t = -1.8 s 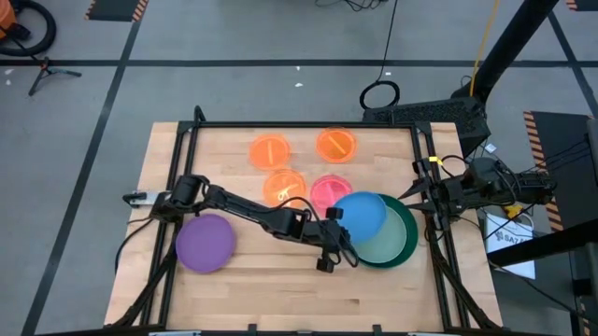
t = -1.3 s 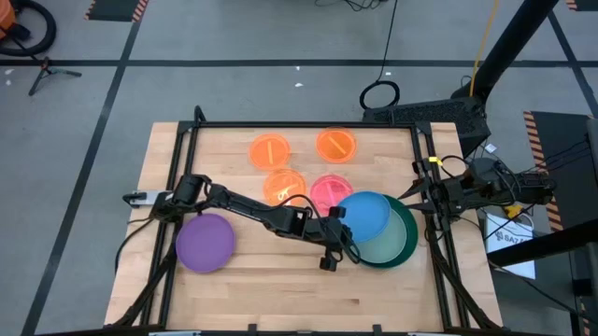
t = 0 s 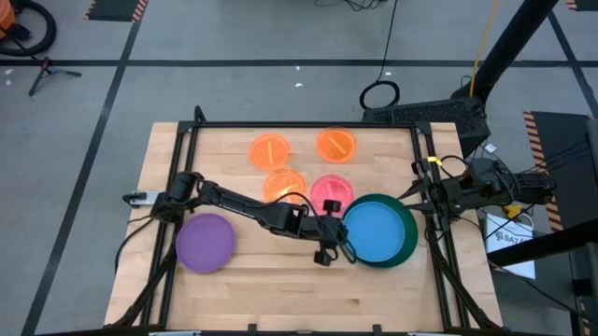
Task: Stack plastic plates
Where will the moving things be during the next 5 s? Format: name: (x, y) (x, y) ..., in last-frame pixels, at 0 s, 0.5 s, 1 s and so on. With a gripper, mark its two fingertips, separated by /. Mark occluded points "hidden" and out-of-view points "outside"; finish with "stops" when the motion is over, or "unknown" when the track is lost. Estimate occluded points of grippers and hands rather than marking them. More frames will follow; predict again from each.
purple plastic plate: (205, 243) (205, 243) (205, 243) (205, 243) (205, 243) (205, 243) (205, 243) (207, 242) (214, 242) (221, 241) (223, 241)
robot's left gripper: (347, 231)/(346, 237) (296, 216)/(295, 222) (256, 209)/(255, 215) (221, 208)/(221, 214) (222, 213)/(222, 219) (230, 213)/(231, 219) (238, 210)/(239, 216) (227, 232)/(228, 237) (241, 232)/(242, 238) (256, 223)/(256, 229) (241, 216)/(240, 221)
robot's right gripper: (400, 206)/(398, 199) (384, 192)/(383, 185) (374, 195)/(374, 189) stops

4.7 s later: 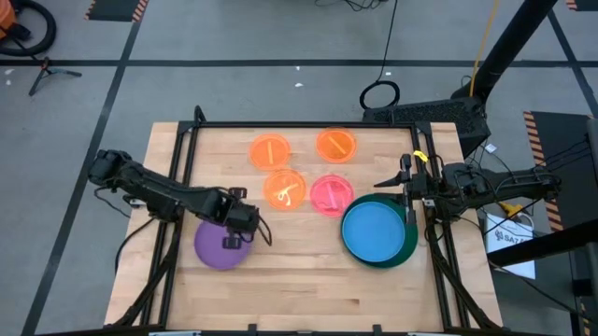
purple plastic plate: (223, 241) (223, 241) (223, 241) (223, 241) (223, 241) (223, 241) (230, 241) (252, 222) (268, 199) (269, 173) (263, 165)
robot's left gripper: (246, 217)/(246, 223) (240, 214)/(239, 219) (239, 212)/(239, 218) (240, 205)/(238, 219) (237, 208)/(234, 221) (237, 210)/(235, 221) (235, 214)/(235, 215) (247, 195)/(247, 195) (253, 175)/(253, 176) (242, 151)/(242, 151) (239, 150)/(239, 150)
robot's right gripper: (374, 193)/(374, 187) (374, 193)/(374, 187) (374, 193)/(374, 187) (374, 193)/(374, 187) (374, 193)/(374, 187) (374, 193)/(374, 187) (374, 193)/(374, 187) (373, 193)/(373, 187) (341, 189)/(342, 183) (312, 182)/(314, 176) (297, 172)/(302, 167)

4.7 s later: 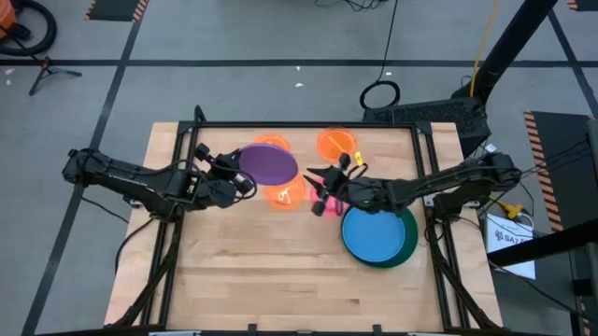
purple plastic plate: (267, 164) (261, 165) (264, 167) (267, 169) (292, 183) (321, 200) (359, 221) (373, 228) stops
robot's left gripper: (240, 149)/(241, 149) (237, 150)/(237, 150) (240, 150)/(241, 150) (243, 151)/(244, 152) (244, 154)/(250, 161) (243, 156)/(250, 164) (244, 156)/(250, 164) (244, 157)/(250, 164) (244, 157)/(250, 164) (247, 161)/(253, 169) (251, 167)/(256, 175)
robot's right gripper: (304, 174)/(307, 169) (292, 176)/(299, 168) (286, 170)/(294, 163) (290, 163)/(291, 162) (295, 166)/(296, 166) (332, 185)/(333, 185) (383, 202)/(383, 202) (386, 208)/(390, 204) (390, 204)/(396, 198) (367, 190)/(370, 185) (347, 182)/(347, 179)

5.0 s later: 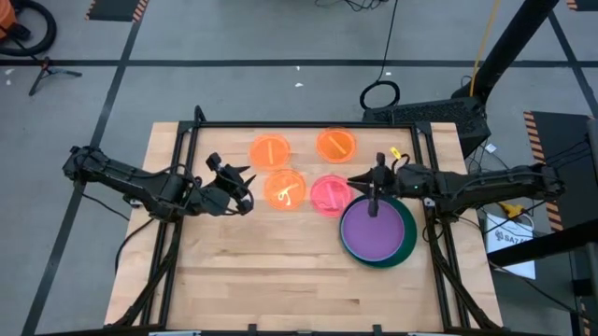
translucent orange plate: (284, 189) (284, 189) (284, 189) (284, 189) (285, 188) (284, 188) (286, 191) (310, 197) (338, 204) (354, 211) (361, 214)
robot's left gripper: (251, 167)/(256, 175) (265, 184)/(270, 191) (283, 205)/(284, 214) (285, 205)/(286, 213) (284, 200)/(285, 208) (284, 204)/(285, 208) (285, 209)/(285, 209) (307, 213)/(307, 213) (331, 225)/(331, 225) (347, 231)/(347, 231) (353, 236)/(353, 236)
robot's right gripper: (347, 182)/(347, 179) (347, 179)/(347, 177) (347, 180)/(348, 177) (348, 181)/(348, 179) (348, 181)/(348, 178) (348, 181)/(348, 179) (349, 180)/(349, 178) (358, 190)/(358, 188) (373, 208)/(372, 206) (380, 222)/(379, 220) (380, 222)/(379, 220)

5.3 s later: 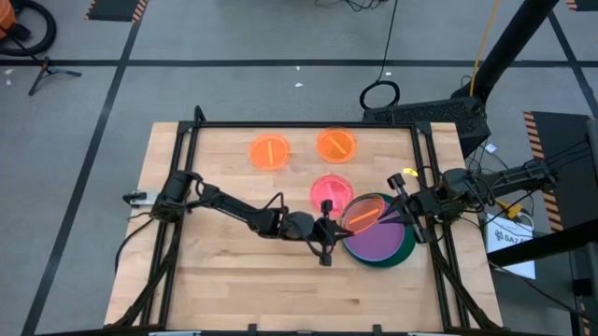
translucent orange plate: (363, 214) (361, 219) (361, 220) (367, 226) (372, 229) stops
robot's left gripper: (354, 235)/(354, 235) (354, 237)/(354, 238) (354, 237)/(354, 238) (354, 233)/(354, 240) (352, 229)/(352, 237) (312, 200)/(311, 209) (276, 192)/(275, 200) (244, 156)/(246, 165) (237, 154)/(239, 162) (235, 159)/(237, 167) (234, 160)/(237, 168)
robot's right gripper: (380, 222)/(379, 220) (380, 223)/(379, 220) (380, 223)/(379, 220) (380, 223)/(378, 221) (378, 221)/(377, 219) (364, 198)/(364, 196) (355, 188)/(355, 186) (341, 172)/(342, 171) (333, 156)/(334, 155) (338, 149)/(340, 148) (352, 146)/(355, 145)

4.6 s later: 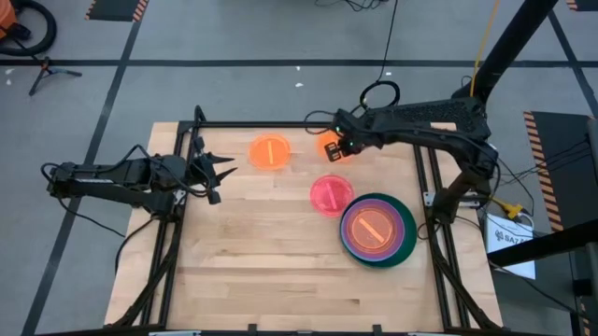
translucent orange plate: (335, 145) (335, 145) (335, 145) (334, 145) (329, 146) (324, 147) (321, 147) (320, 141) (322, 175) (348, 229) (363, 228)
robot's right gripper: (342, 148)/(344, 148) (352, 148)/(356, 147) (353, 148)/(362, 146) (351, 149)/(359, 147) (345, 148)/(351, 147) (341, 147)/(343, 147) (338, 144)/(338, 144) (338, 133)/(338, 133) (336, 158)/(336, 158) (358, 208)/(358, 208) (371, 206)/(371, 206)

